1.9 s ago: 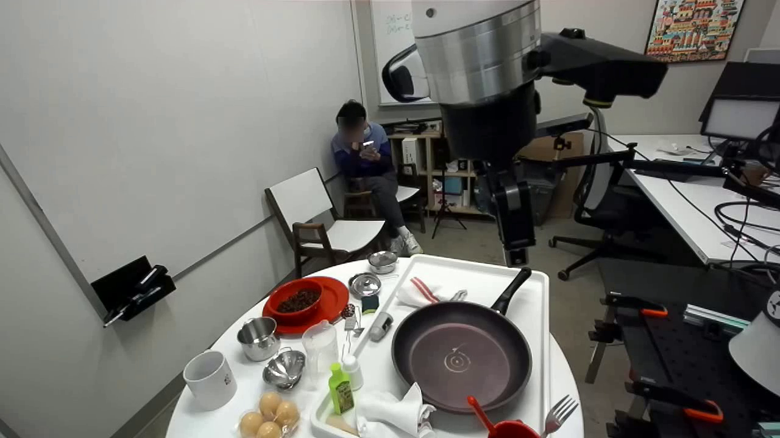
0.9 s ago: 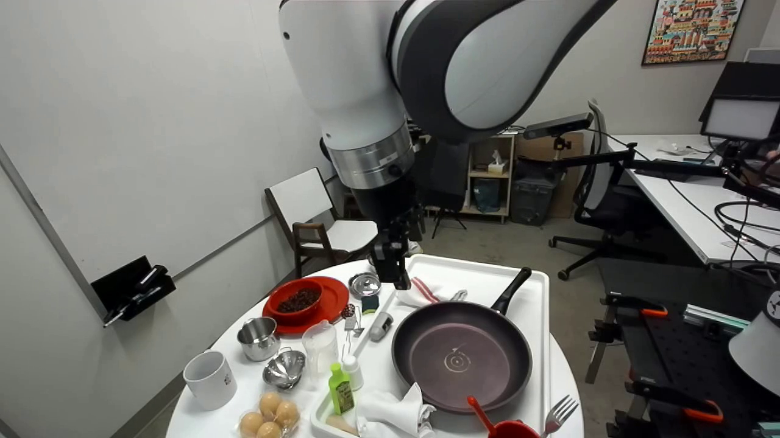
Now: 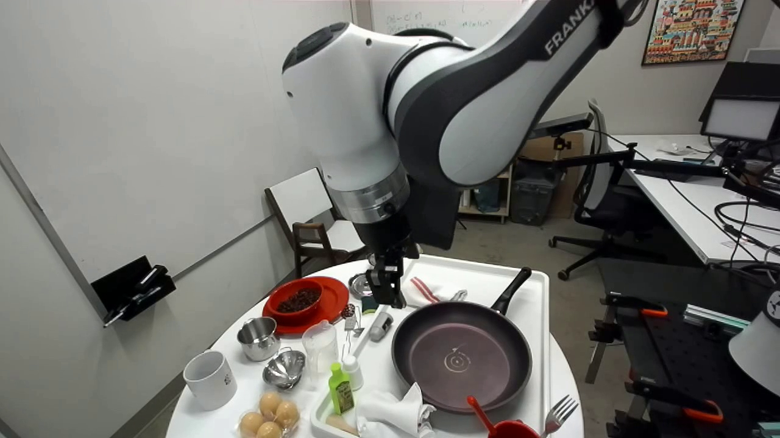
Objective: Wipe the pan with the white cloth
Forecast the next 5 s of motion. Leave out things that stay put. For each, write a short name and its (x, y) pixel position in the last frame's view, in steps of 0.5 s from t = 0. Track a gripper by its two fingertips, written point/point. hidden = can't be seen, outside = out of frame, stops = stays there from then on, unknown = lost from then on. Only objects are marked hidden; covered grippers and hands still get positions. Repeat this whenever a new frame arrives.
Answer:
gripper: (412, 255)/(399, 299) (378, 290)/(362, 336) (374, 312)/(360, 358) (382, 331)/(369, 376) (390, 339)/(379, 384) (392, 341)/(381, 386) (395, 366)/(387, 413) (388, 380)/(381, 429) (394, 382)/(388, 427) (393, 398)/(391, 417) (390, 402)/(389, 411)

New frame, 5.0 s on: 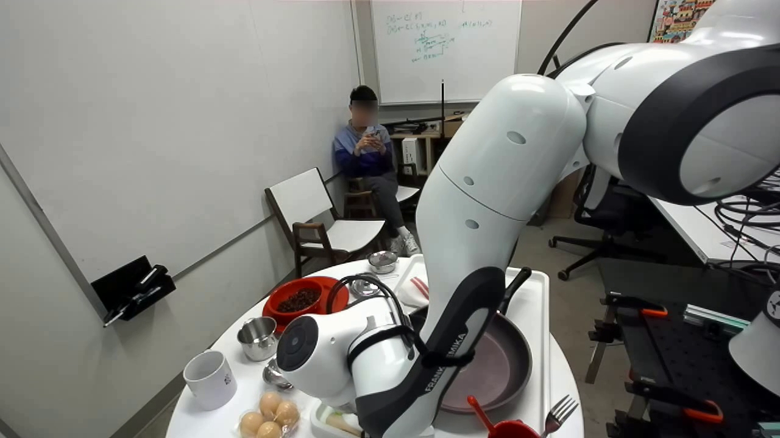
white cloth: (395, 419) (393, 422) (390, 408) (410, 369) (431, 342) (437, 349) (433, 367) (431, 368) (433, 372) (438, 377) (447, 380)
gripper: (390, 402)/(389, 411) (375, 407)/(374, 416) (378, 392)/(377, 402) (402, 355)/(401, 363) (422, 327)/(420, 334) (428, 331)/(425, 338) (429, 349)/(424, 355) (426, 351)/(421, 357) (426, 360)/(422, 366) (428, 369)/(424, 375) (437, 380)/(435, 386)

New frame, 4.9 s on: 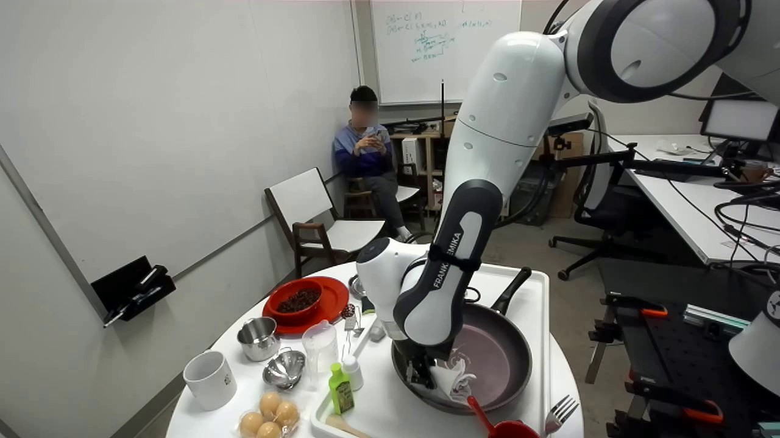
white cloth: (441, 381) (462, 376) (483, 371) (484, 354) (474, 341) (453, 339) (434, 347) (426, 363) (431, 383) (459, 390) (462, 374)
gripper: (433, 377)/(431, 383) (449, 380)/(448, 387) (473, 366)/(472, 373) (477, 348)/(475, 354) (470, 332)/(468, 337) (447, 328)/(444, 333) (429, 334)/(425, 339) (417, 355)/(413, 361) (418, 378)/(415, 385) (453, 392)/(452, 399) (454, 370)/(453, 376)

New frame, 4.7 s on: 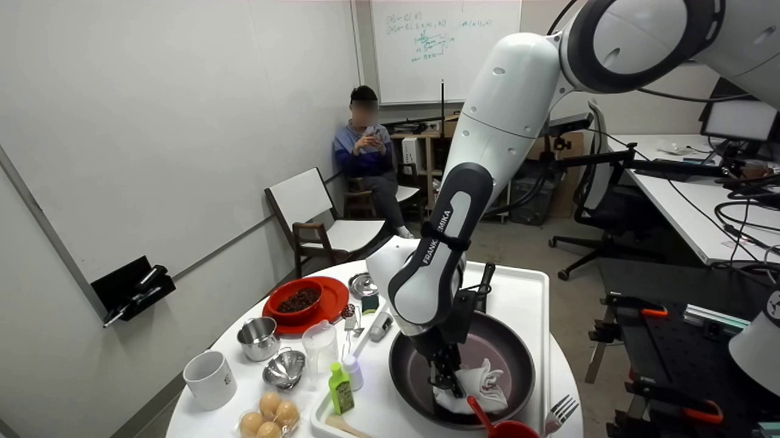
white cloth: (470, 389) (458, 366) (447, 350) (451, 340) (468, 340) (488, 343) (500, 360) (497, 373) (488, 385) (473, 395) (450, 397)
gripper: (462, 388)/(461, 394) (452, 361)/(450, 367) (442, 344)/(440, 349) (444, 334)/(442, 339) (457, 326)/(456, 332) (480, 336)/(479, 342) (491, 355)/(490, 362) (488, 367)/(488, 374) (479, 381)/(478, 389) (464, 393)/(464, 402) (441, 397)/(440, 405)

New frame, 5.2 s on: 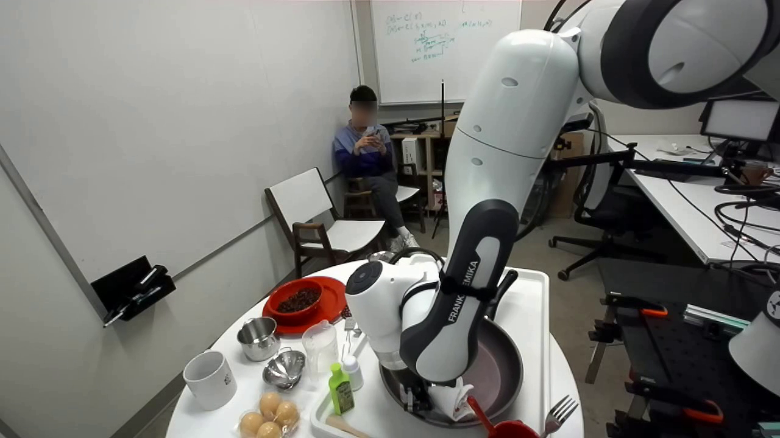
white cloth: (440, 397) (423, 386) (428, 359) (430, 348) (428, 362) (426, 387) (430, 384) (438, 356) (438, 334) (430, 320) (431, 301)
gripper: (430, 396)/(429, 404) (410, 382)/(408, 390) (417, 349)/(415, 355) (425, 337)/(422, 342) (418, 355)/(415, 361) (416, 388)/(415, 396) (417, 386)/(416, 394) (431, 342)/(429, 348) (437, 333)/(434, 339) (422, 311)/(419, 316) (423, 280)/(418, 283)

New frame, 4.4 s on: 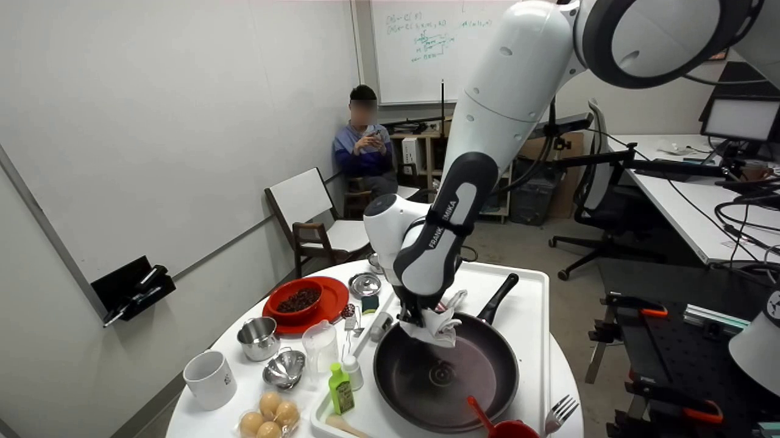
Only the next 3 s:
white cloth: (430, 324) (431, 305) (432, 285) (432, 268) (428, 269) (428, 281) (427, 282)
gripper: (425, 319)/(422, 324) (421, 284)/(417, 288) (431, 269)/(426, 272) (435, 262)/(429, 263) (430, 259)/(425, 261) (434, 270)/(419, 275) (434, 269)/(406, 277)

